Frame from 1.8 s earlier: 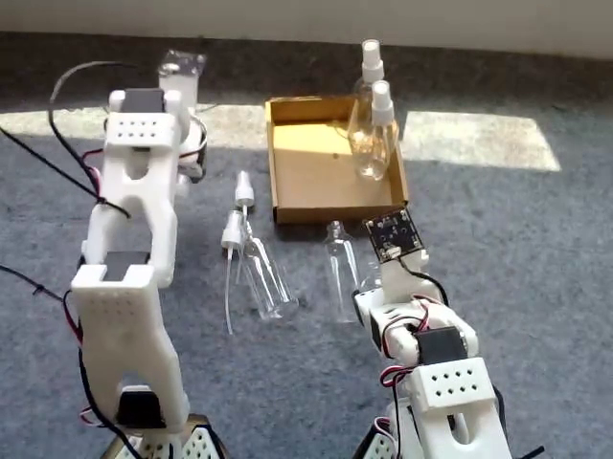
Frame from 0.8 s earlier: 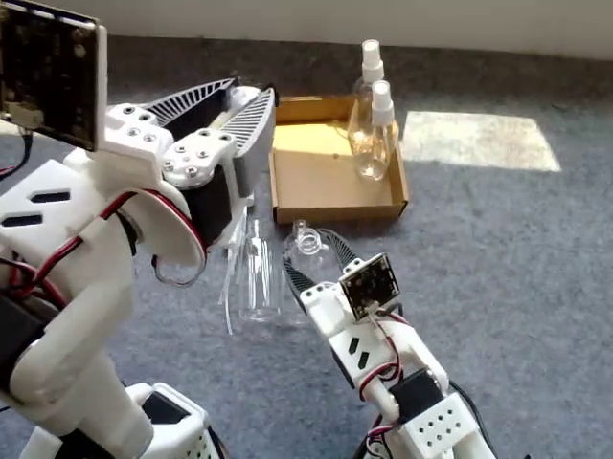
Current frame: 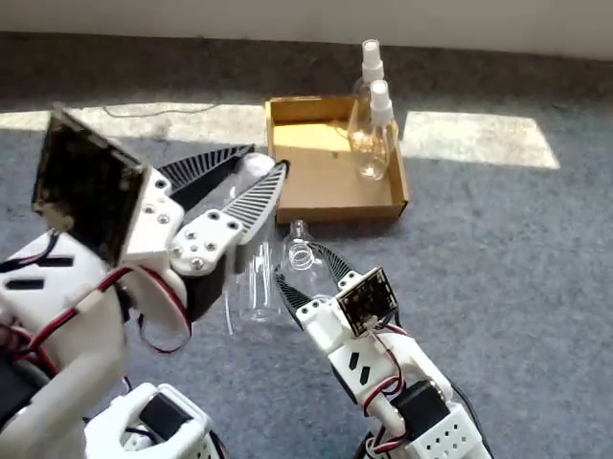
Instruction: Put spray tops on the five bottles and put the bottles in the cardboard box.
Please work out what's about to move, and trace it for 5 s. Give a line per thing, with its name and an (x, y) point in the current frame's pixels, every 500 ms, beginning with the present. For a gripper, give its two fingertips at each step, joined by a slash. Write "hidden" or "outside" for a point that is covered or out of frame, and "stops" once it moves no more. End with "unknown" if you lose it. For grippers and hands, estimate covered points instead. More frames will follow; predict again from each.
white spray top: (247, 199) (281, 129) (313, 146) (339, 162) (345, 176) (337, 199) (322, 228) (315, 238) (310, 243) (311, 243) (314, 246)
clear plastic bottle: (307, 274) (307, 274) (314, 273) (320, 272) stops
left gripper: (253, 146)/(286, 163) (280, 71)/(311, 86) (314, 96)/(344, 110) (343, 119)/(372, 133) (350, 134)/(378, 147) (341, 161)/(368, 174) (323, 196)/(347, 210) (289, 187)/(326, 202) (259, 173)/(309, 189) (261, 181)/(309, 199) (272, 190)/(318, 211)
right gripper: (277, 269)/(310, 242) (275, 269)/(310, 242) (283, 267)/(319, 239) (289, 266)/(326, 237) stops

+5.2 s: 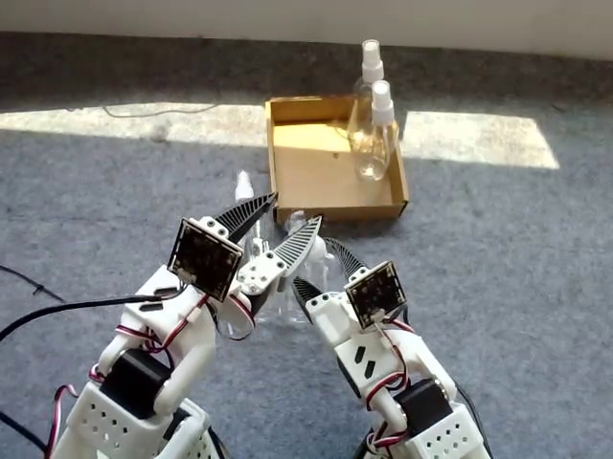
white spray top: (315, 248) (314, 243) (312, 239) (314, 240) (315, 241) (335, 215) (382, 149) (375, 137) (329, 225) (330, 238) (334, 237)
clear plastic bottle: (320, 272) (320, 272) (320, 272) (322, 270) (324, 269) (339, 247) (375, 194) (374, 186) (338, 257) (340, 267) (341, 265)
left gripper: (277, 193)/(321, 216) (284, 192)/(328, 216) (291, 190)/(334, 216) (294, 182)/(338, 205) (297, 174)/(342, 195) (284, 179)/(330, 196) (247, 203)/(292, 216) (243, 190)/(288, 206) (248, 121)/(297, 135) (288, 165)/(334, 184) (294, 188)/(337, 208)
right gripper: (289, 266)/(325, 237) (290, 266)/(326, 238) (290, 267)/(327, 238) (290, 267)/(327, 236) (289, 268)/(328, 234) (306, 241)/(347, 212) (348, 173)/(393, 160) (348, 170)/(392, 160) (312, 249)/(350, 226) (312, 259)/(347, 235) (315, 257)/(352, 234)

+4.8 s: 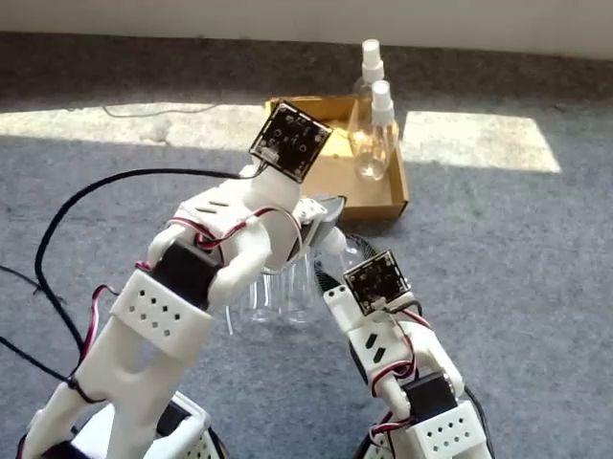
white spray top: (331, 238) (338, 235) (352, 225) (378, 128) (361, 155) (364, 167) (407, 146) (428, 111) (410, 91) (400, 108) (401, 114)
clear plastic bottle: (341, 266) (342, 265) (356, 258) (370, 174) (360, 206) (364, 226) (398, 199) (414, 161) (402, 139) (392, 153) (389, 158)
left gripper: (300, 179)/(344, 198) (284, 202)/(328, 222) (275, 186)/(320, 204) (284, 264)/(326, 288) (306, 249)/(348, 278) (314, 265)/(351, 296) (310, 252)/(349, 281) (299, 244)/(341, 272) (282, 242)/(324, 266) stops
right gripper: (314, 258)/(350, 234) (317, 256)/(354, 233) (331, 248)/(376, 228) (343, 160)/(391, 152) (332, 196)/(381, 187) (333, 209)/(390, 198) (371, 176)/(426, 171) (392, 135)/(439, 133) (378, 117)/(422, 114) (371, 130)/(413, 127) (371, 131)/(413, 131)

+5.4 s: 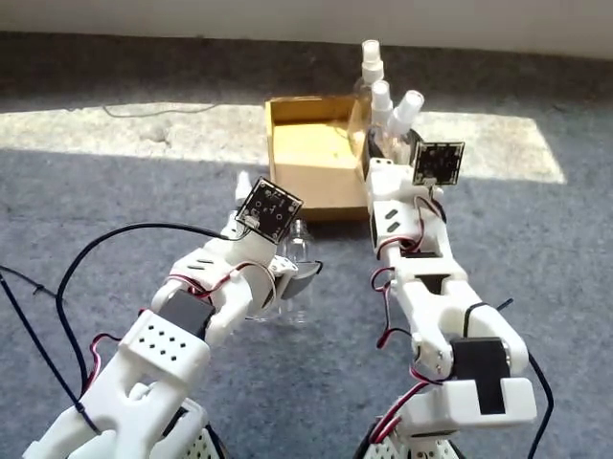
white spray top: (403, 116) (397, 127) (393, 138) (393, 138) (396, 138) (411, 141) (409, 143) hidden hidden hidden hidden
clear plastic bottle: (388, 158) (384, 166) (382, 175) (382, 175) (383, 176) (389, 179) (388, 180) (386, 183) stops
right gripper: (372, 129)/(414, 131) (367, 137)/(408, 136) (364, 148)/(403, 147) (364, 148)/(403, 147) (366, 148)/(406, 147) (374, 150)/(422, 147) (374, 150)/(423, 147) (374, 151)/(429, 147) (374, 151)/(435, 146) (376, 143)/(439, 137) (378, 122)/(444, 117)

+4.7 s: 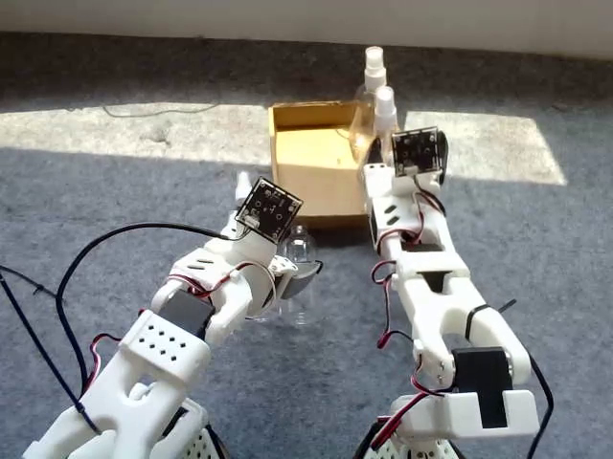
left gripper: (279, 240)/(321, 264) (279, 240)/(321, 264) (279, 240)/(321, 264) (279, 240)/(321, 264) (279, 240)/(321, 264) (274, 238)/(317, 261) (196, 203)/(253, 217) (121, 190)/(191, 189) (105, 196)/(175, 191) (109, 185)/(178, 183) (119, 181)/(188, 180)
right gripper: (377, 138)/(442, 132) (379, 109)/(446, 104) (381, 95)/(449, 90) (386, 65)/(461, 64) (398, 27)/(486, 24) (407, 3)/(514, 7) (427, 41)/(560, 45) (486, 98)/(600, 113) (578, 156)/(611, 186) (611, 62)/(611, 105) outside

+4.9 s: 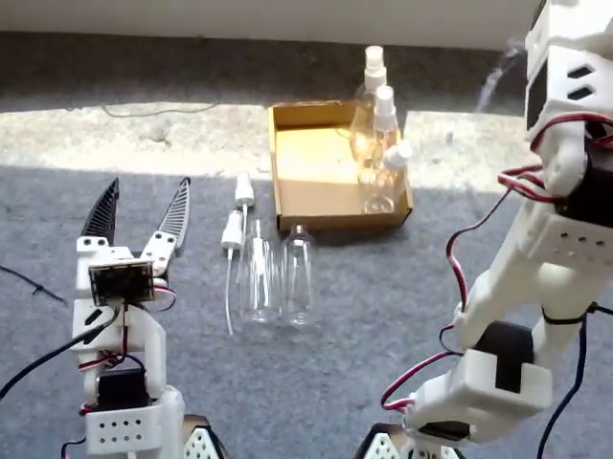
left gripper: (117, 178)/(187, 178) (125, 191)/(191, 187) (127, 197)/(193, 193) (130, 202)/(194, 199) (132, 207)/(196, 204) (134, 213)/(197, 209) (134, 240)/(195, 238) (120, 271)/(179, 269) (116, 284)/(173, 283) stops
right gripper: outside outside outside outside outside (556, 103)/(611, 122) (475, 201)/(540, 207) (359, 277)/(418, 258) (286, 271)/(334, 243) (276, 271)/(322, 247) (283, 277)/(325, 257)

